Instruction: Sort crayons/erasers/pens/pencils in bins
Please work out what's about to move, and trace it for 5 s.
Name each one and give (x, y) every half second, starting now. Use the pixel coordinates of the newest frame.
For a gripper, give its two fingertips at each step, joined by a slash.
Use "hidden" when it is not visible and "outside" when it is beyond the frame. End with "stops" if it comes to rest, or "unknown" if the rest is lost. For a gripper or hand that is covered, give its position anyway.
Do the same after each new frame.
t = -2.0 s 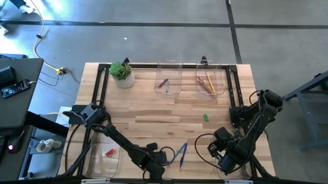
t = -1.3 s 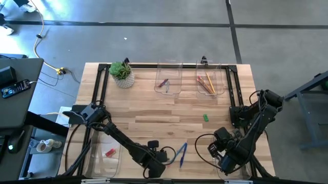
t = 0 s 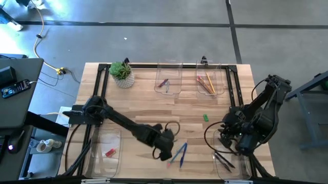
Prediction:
gray crayon: (173, 142) (179, 114) (175, 84) (171, 75) (168, 82) (166, 84) stops
robot's left gripper: (168, 143)/(168, 143) (174, 117)/(174, 117) (172, 86)/(172, 87) (167, 77)/(167, 77) (164, 84)/(164, 84) (163, 85)/(163, 85) (162, 84)/(163, 86) (166, 77)/(167, 80) (157, 73)/(158, 75) (151, 78)/(152, 80) (147, 84)/(147, 86)
robot's right gripper: (218, 130)/(221, 126) (219, 124)/(221, 121) (215, 117)/(218, 114) (212, 106)/(215, 104) (210, 101)/(214, 99) (207, 110)/(210, 108) (204, 113)/(208, 112) (209, 105)/(213, 103) (210, 108)/(214, 108) (203, 117)/(209, 115) (204, 119)/(209, 118)

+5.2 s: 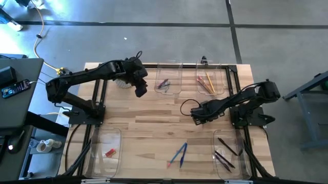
robot's left gripper: (146, 83)/(147, 86) (146, 84)/(147, 86) (145, 85)/(146, 87) (143, 85)/(145, 88) (145, 86)/(147, 89) (156, 83)/(159, 86) (163, 84)/(166, 87) (166, 83)/(168, 85) (166, 80)/(169, 82) stops
robot's right gripper: (204, 120)/(209, 118) (205, 120)/(207, 120) (203, 121)/(205, 120) (192, 122)/(194, 121) (178, 110)/(179, 108) (174, 98)/(175, 96) (174, 91)/(174, 88) (173, 86)/(173, 83) (170, 84)/(170, 82) stops

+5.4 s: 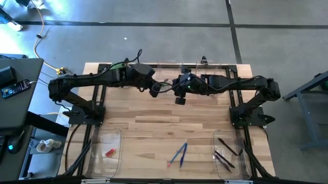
robot's left gripper: (161, 84)/(161, 84) (148, 96)/(148, 97) (130, 114)/(130, 114) (112, 133)/(113, 133) (108, 145)/(108, 145) (107, 141)/(107, 141) (107, 147)/(107, 147) (107, 147)/(108, 148) (105, 147)/(108, 150) (106, 144)/(108, 147) (114, 129)/(115, 132)
robot's right gripper: (171, 88)/(172, 81) (173, 87)/(174, 81) (173, 85)/(175, 79) (174, 85)/(175, 79) (174, 85)/(175, 79) (175, 99)/(176, 94) (175, 119)/(175, 113) (179, 139)/(178, 133) (179, 153)/(177, 147) (185, 152)/(182, 146) (187, 154)/(183, 149)

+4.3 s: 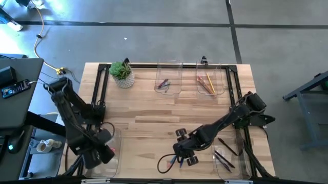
dark blue pen: (183, 155) (183, 155) hidden hidden hidden hidden hidden hidden (198, 135) (208, 125) (216, 124)
robot's left gripper: (104, 146)/(107, 150) (112, 134)/(114, 137) (114, 128)/(115, 131) (114, 128)/(115, 131) (114, 128)/(115, 131) (114, 128)/(115, 131) (114, 128)/(115, 131) (115, 126)/(116, 129) (120, 118)/(121, 121) (131, 110)/(133, 113) (148, 112)/(149, 116)
robot's right gripper: (181, 154)/(179, 148) (188, 153)/(184, 148) (187, 154)/(183, 150) (187, 157)/(182, 153) (187, 157)/(184, 154) (189, 157)/(188, 156) (190, 158)/(190, 158) (190, 153)/(190, 153) (199, 137)/(199, 136) (209, 123)/(209, 123) (216, 125)/(216, 125)

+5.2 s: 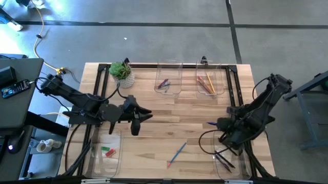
dark blue pen: (219, 126) (225, 134) (228, 141) hidden hidden hidden hidden hidden (224, 158) stops
robot's left gripper: (152, 112)/(153, 115) (160, 112)/(161, 115) (164, 120)/(165, 122) (163, 123)/(164, 124) (162, 137)/(163, 138) (163, 152)/(163, 153) (165, 159)/(166, 161) (167, 158)/(170, 163) (167, 153)/(170, 158) (162, 152)/(164, 155) (163, 147)/(164, 149)
robot's right gripper: (219, 126)/(219, 125) (227, 135)/(227, 135) (230, 141)/(230, 141) (231, 146)/(231, 146) (228, 153)/(228, 153) (229, 157)/(229, 157) (227, 160)/(230, 156) (229, 157)/(233, 153) (232, 151)/(236, 147) stops

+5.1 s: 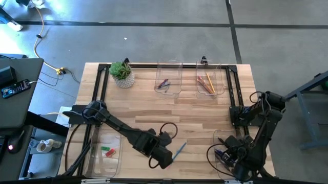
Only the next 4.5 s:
robot's left gripper: (163, 149)/(164, 150) (169, 156)/(169, 157) (171, 156)/(173, 161) (171, 159)/(173, 163) (171, 161)/(173, 165) (171, 158)/(174, 163) (169, 153)/(171, 157) (167, 149)/(168, 152) (167, 152)/(167, 153) (167, 154)/(167, 155)

